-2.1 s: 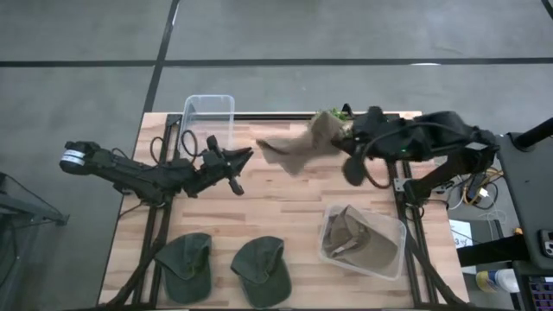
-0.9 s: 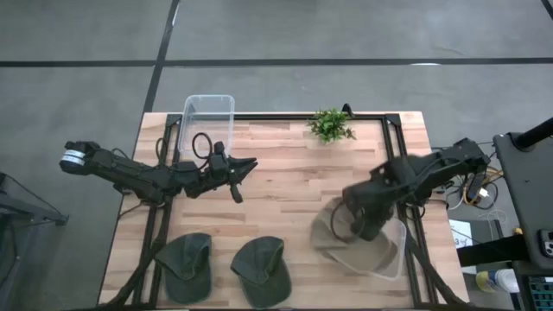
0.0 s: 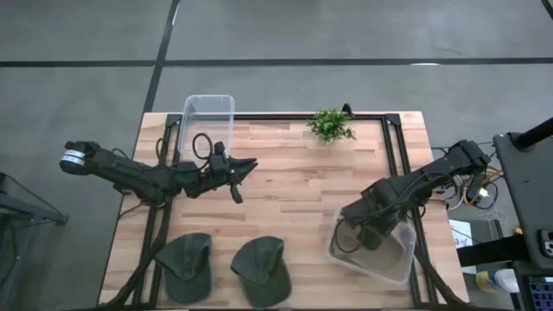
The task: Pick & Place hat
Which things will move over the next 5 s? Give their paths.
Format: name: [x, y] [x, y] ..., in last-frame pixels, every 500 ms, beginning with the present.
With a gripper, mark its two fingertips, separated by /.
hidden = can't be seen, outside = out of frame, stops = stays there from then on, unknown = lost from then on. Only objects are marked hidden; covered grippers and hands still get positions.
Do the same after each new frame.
robot's left gripper: [256, 160]/[257, 162] [256, 161]/[258, 163] [257, 162]/[258, 164] [257, 165]/[258, 167] [261, 191]/[261, 193] [257, 203]/[257, 206] [254, 215]/[254, 218] stops
robot's right gripper: [387, 235]/[387, 234] [380, 240]/[387, 232] [370, 235]/[378, 227] [326, 221]/[328, 208] [291, 240]/[290, 226] [286, 262]/[285, 249] [285, 264]/[286, 251] [284, 265]/[288, 254] [286, 273]/[290, 263] [281, 272]/[283, 266] [283, 262]/[283, 262]

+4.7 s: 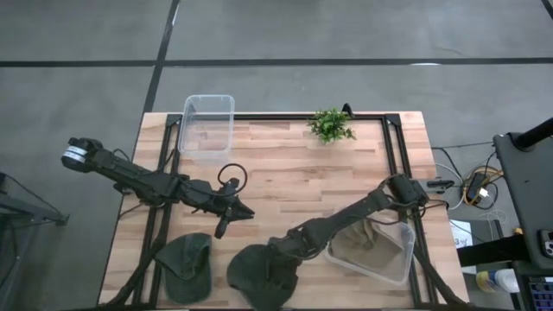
dark green baseball cap: [260, 277] [259, 256] [256, 187] [260, 151] [259, 133] [251, 134] [245, 133] [230, 129] [209, 108] [171, 92] [182, 100]
robot's left gripper: [254, 215]/[253, 217] [256, 213]/[255, 216] [246, 203]/[245, 206] [249, 184]/[249, 187] [241, 160]/[245, 168] [240, 157]/[244, 166] [241, 158]/[243, 162] [226, 149]/[226, 149] [200, 130]/[200, 130] [175, 121]/[176, 121] [178, 125]/[178, 125]
robot's right gripper: [282, 270]/[282, 269] [282, 247]/[282, 247] [285, 187]/[285, 187] [296, 141]/[296, 141] [296, 139]/[296, 139] [286, 140]/[287, 140] [281, 145]/[282, 145] [278, 155]/[281, 149] [283, 181]/[289, 165] [285, 194]/[290, 178] [285, 198]/[290, 183]

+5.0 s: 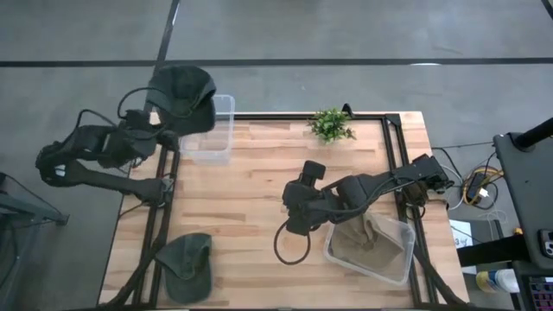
dark green baseball cap: [182, 100] [201, 106] [210, 115] [212, 122] [211, 127] stops
robot's left gripper: [178, 125]/[178, 125] [187, 122]/[187, 122] [197, 129]/[198, 129] [196, 133]/[200, 134] [193, 137]/[203, 141] [202, 151]/[211, 156] [213, 173]/[219, 181] [215, 208]/[216, 221] [216, 252]/[212, 265] [214, 267]/[208, 279] [216, 267]/[208, 276]
robot's right gripper: [285, 198]/[290, 183] [285, 199]/[290, 184] [285, 203]/[290, 188] [284, 203]/[289, 188] [284, 203]/[288, 188] [278, 225]/[280, 209] [266, 264]/[264, 247] [266, 268]/[265, 252] stops

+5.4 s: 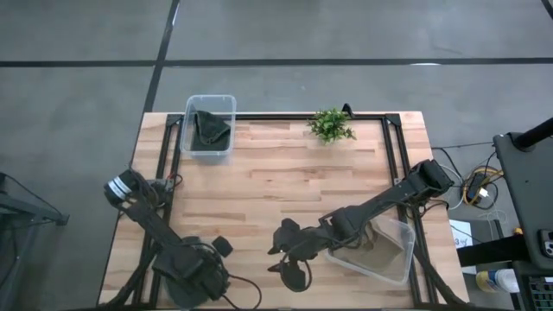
dark green baseball cap: [184, 272] [203, 255] [221, 238] [229, 234] [238, 231] [241, 230] [243, 231] [254, 174] [265, 117] [251, 112] [246, 110]
robot's left gripper: [210, 268]/[209, 269] [217, 245]/[217, 245] [219, 222]/[219, 222] [224, 220]/[224, 220] [233, 216]/[233, 216] [239, 218]/[239, 218] [241, 209]/[240, 214] [239, 183]/[242, 194] [226, 159]/[232, 169] [222, 145]/[231, 152] [254, 186]/[257, 198]
robot's right gripper: [268, 270]/[269, 255] [269, 270]/[268, 255] [263, 251]/[264, 235] [252, 226]/[256, 210] [250, 226]/[253, 211] [253, 223]/[255, 215] [255, 215]/[256, 215] [259, 168]/[259, 168] [294, 117]/[294, 117] [293, 113]/[294, 113] [292, 113]/[293, 112]

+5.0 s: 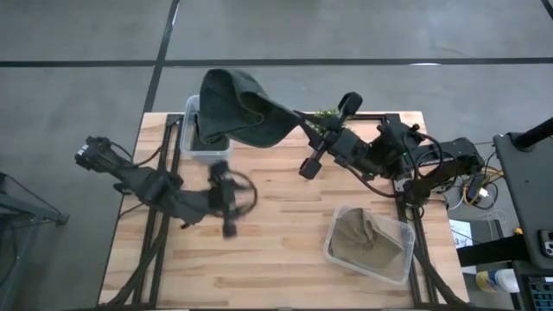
dark green baseball cap: [246, 110] [257, 86] [237, 119] [226, 130] [226, 129] [223, 128] [207, 116] [186, 102] [182, 110] [195, 109] [206, 109]
robot's left gripper: [254, 186]/[257, 198] [267, 188]/[268, 200] [240, 158]/[242, 168] [238, 152]/[240, 162] [236, 154]/[237, 155] [232, 149]/[233, 149] [210, 135]/[210, 135] [186, 124]/[186, 124] [180, 141]/[181, 141] [186, 138]/[186, 138] [195, 128]/[195, 128]
robot's right gripper: [292, 113]/[293, 112] [311, 98]/[312, 98] [288, 119]/[288, 119] [270, 131]/[270, 131] [271, 133]/[271, 133] [267, 141]/[270, 135] [277, 136]/[289, 118] [281, 150]/[292, 132] [279, 164]/[287, 145] [279, 166]/[287, 147] [280, 169]/[288, 150]

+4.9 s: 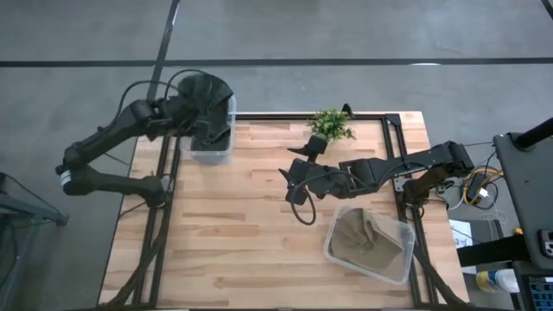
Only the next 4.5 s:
dark green baseball cap: [205, 107] [210, 117] [214, 124] stops
robot's left gripper: [189, 125]/[190, 125] [199, 135]/[201, 136] [187, 137]/[193, 139] [204, 131]/[209, 134] [223, 155]/[223, 155] [228, 188]/[228, 188] [218, 184]/[218, 184] [209, 178]/[209, 178] [200, 174]/[200, 174] [200, 174]/[200, 174]
robot's right gripper: [280, 168]/[288, 150] [280, 169]/[288, 150] [280, 169]/[288, 150] [280, 173]/[284, 161] [274, 182]/[274, 182] [284, 196]/[284, 196] [325, 188]/[325, 188] [349, 176]/[349, 176] [353, 178]/[353, 178] [356, 182]/[356, 182]

